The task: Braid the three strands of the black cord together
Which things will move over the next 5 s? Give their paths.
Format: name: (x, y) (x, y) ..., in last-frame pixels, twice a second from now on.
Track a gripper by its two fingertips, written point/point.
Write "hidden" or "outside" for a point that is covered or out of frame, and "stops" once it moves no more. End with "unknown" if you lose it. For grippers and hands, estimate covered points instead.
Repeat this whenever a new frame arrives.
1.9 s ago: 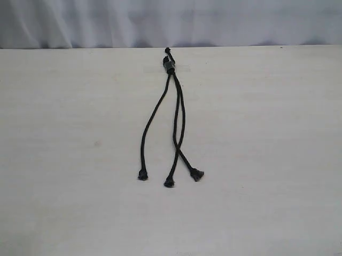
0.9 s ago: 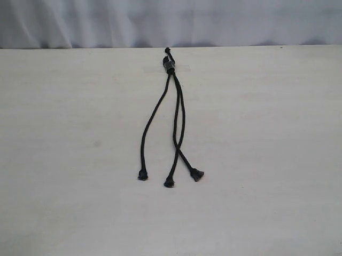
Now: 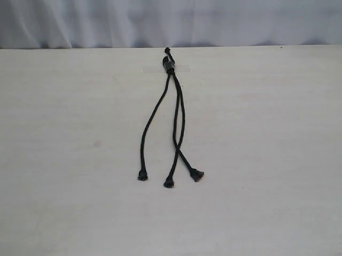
black three-strand cord: (170, 122) (170, 122) (170, 122) (170, 122) (170, 122) (168, 121) (158, 120) (154, 120) (156, 120) (164, 121) (173, 121)
robot's left gripper: outside outside outside (29, 119)/(30, 119) (38, 108)/(38, 108) (38, 107)/(38, 107) (38, 107)/(38, 107) (38, 107)/(38, 107) (38, 107)/(38, 107) (38, 107)/(38, 107) (74, 114)/(74, 114)
robot's right gripper: outside outside (288, 118)/(290, 118) (190, 126)/(193, 125) (162, 138)/(176, 134) (166, 137)/(168, 136) (111, 129)/(118, 128) (131, 143)/(149, 136) (144, 155)/(147, 154) (187, 124)/(189, 124) (211, 144)/(221, 142)

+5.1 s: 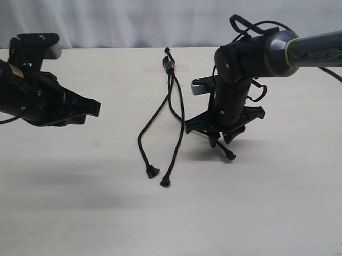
black three-strand cord: (174, 121) (174, 121) (174, 121) (171, 119) (163, 113) (167, 117) (178, 118) (178, 118) (178, 118) (178, 117) (180, 114)
robot's left gripper: (83, 120)/(83, 120) (143, 127)/(147, 128) (170, 149)/(185, 158) (179, 144)/(180, 144) (122, 110)/(122, 111) (130, 139)/(131, 140) (152, 143)/(162, 146) (88, 94)/(107, 97) (69, 126)/(89, 129) (73, 131)/(93, 133) (73, 137)/(93, 138)
robot's right gripper: (211, 145)/(226, 142) (246, 106)/(268, 109) (266, 122)/(290, 127) (263, 127)/(286, 132) (261, 126)/(284, 131) (255, 123)/(277, 129) (254, 123)/(276, 128) (186, 153)/(207, 145) (176, 175)/(194, 162) (196, 151)/(198, 149) (218, 119)/(219, 118)

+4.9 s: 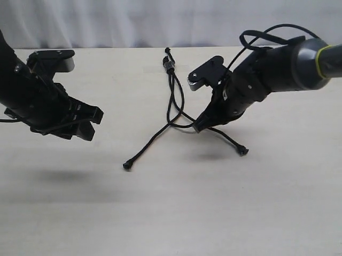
black three-strand cord: (181, 113) (179, 115) (176, 119) (175, 121) (177, 122) stops
robot's left gripper: (73, 135)/(93, 137) (73, 137)/(93, 138) (84, 134)/(85, 134) (111, 149)/(112, 149) (143, 174)/(144, 174) (151, 179)/(152, 179) (60, 136)/(61, 136) outside outside outside outside
robot's right gripper: (217, 118)/(218, 117) (227, 137)/(229, 136) (201, 167)/(202, 166) (201, 179)/(203, 178) (200, 179)/(201, 179) (190, 176)/(202, 174) (257, 155)/(266, 153) (309, 133)/(311, 132) outside outside outside

